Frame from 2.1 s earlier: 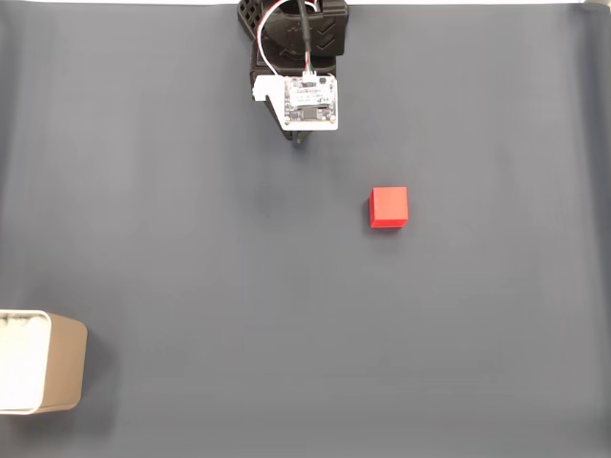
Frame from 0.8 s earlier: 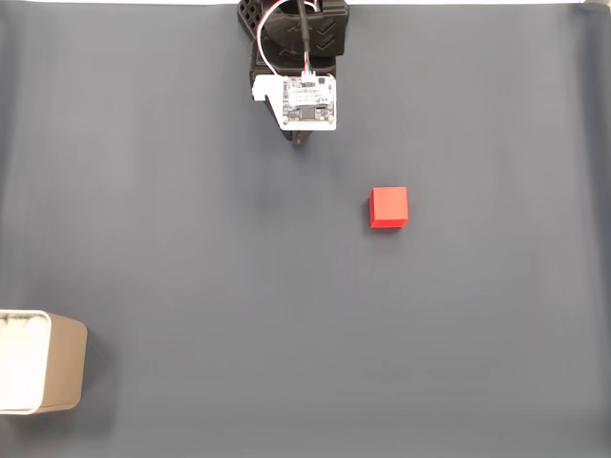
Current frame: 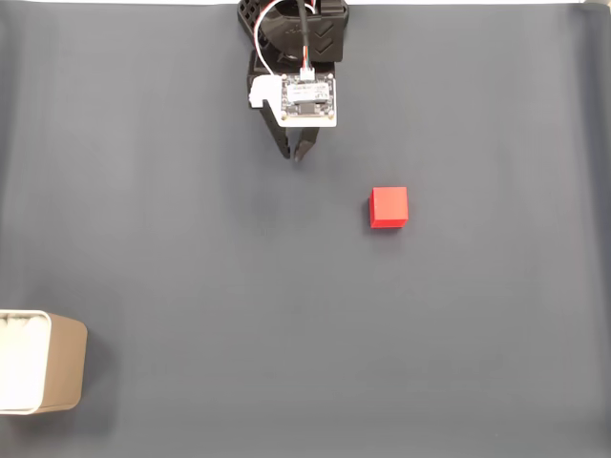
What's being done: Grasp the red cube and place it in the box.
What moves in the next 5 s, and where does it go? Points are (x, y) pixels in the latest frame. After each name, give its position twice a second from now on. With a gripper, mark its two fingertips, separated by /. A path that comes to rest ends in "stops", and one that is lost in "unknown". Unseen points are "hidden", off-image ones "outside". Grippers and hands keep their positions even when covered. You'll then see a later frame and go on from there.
black robot gripper: (287, 157)/(297, 160) (289, 167)/(300, 168) (318, 156)/(330, 156) (334, 161)/(377, 154) (350, 167)/(423, 151) (366, 173)/(470, 148) (365, 185)/(465, 163) (365, 198)/(461, 177) (364, 207)/(457, 188) (364, 210)/(455, 192) (364, 211)/(452, 194)

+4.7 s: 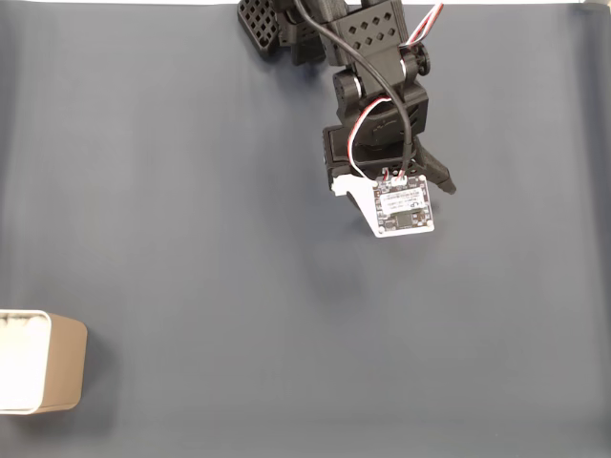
red cube: hidden hidden (390, 208) (391, 208) (394, 211) (395, 212) (353, 215) (294, 225) (208, 260) (121, 295) (59, 322)
black robot gripper: (364, 211)/(453, 193) (364, 211)/(451, 195) (370, 211)/(458, 192) (372, 212)/(440, 203) (375, 213)/(418, 210) (376, 214)/(413, 211) (333, 217)/(373, 216) (272, 225)/(316, 229) (186, 254)/(234, 270) (99, 283)/(153, 310) (40, 305)/(90, 340)

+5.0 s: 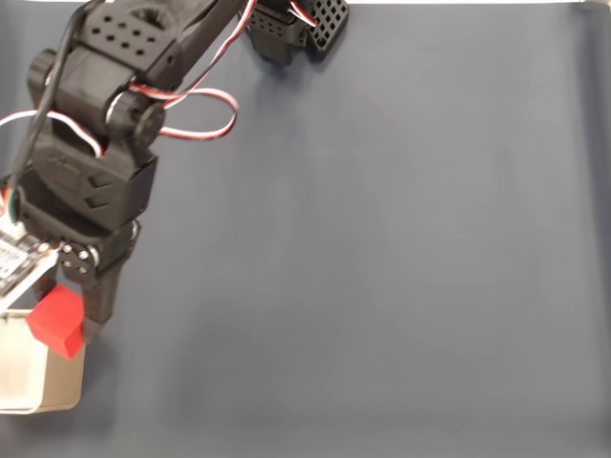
red cube: (59, 322) (11, 334) (6, 340) (2, 345) (0, 349) (0, 350) (13, 366) (15, 374) (19, 374) stops
black robot gripper: (40, 305)/(90, 340) (0, 320)/(38, 356) (0, 325)/(27, 362) (0, 331)/(15, 369) (0, 334)/(12, 372) (0, 335)/(12, 372) (0, 335)/(22, 385) (0, 335)/(41, 405) (0, 335)/(44, 411) (0, 335)/(39, 412) (0, 335)/(12, 369)

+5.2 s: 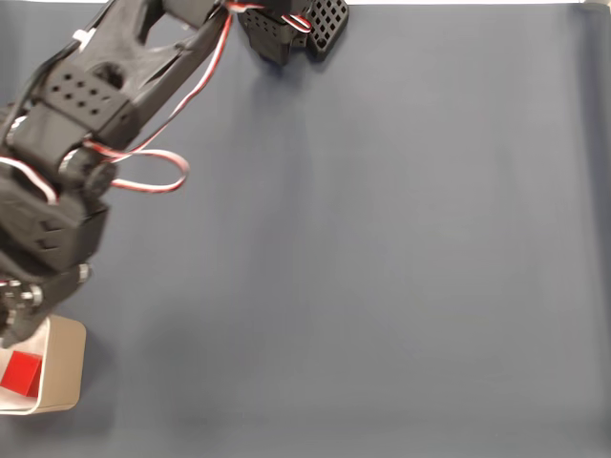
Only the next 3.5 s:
black robot gripper: (0, 334)/(5, 346) (160, 314)/(174, 324) (273, 237)/(286, 241) (282, 198)/(293, 200) (287, 179)/(297, 182) (289, 163)/(298, 165) (287, 142)/(296, 145) (287, 140)/(297, 143)

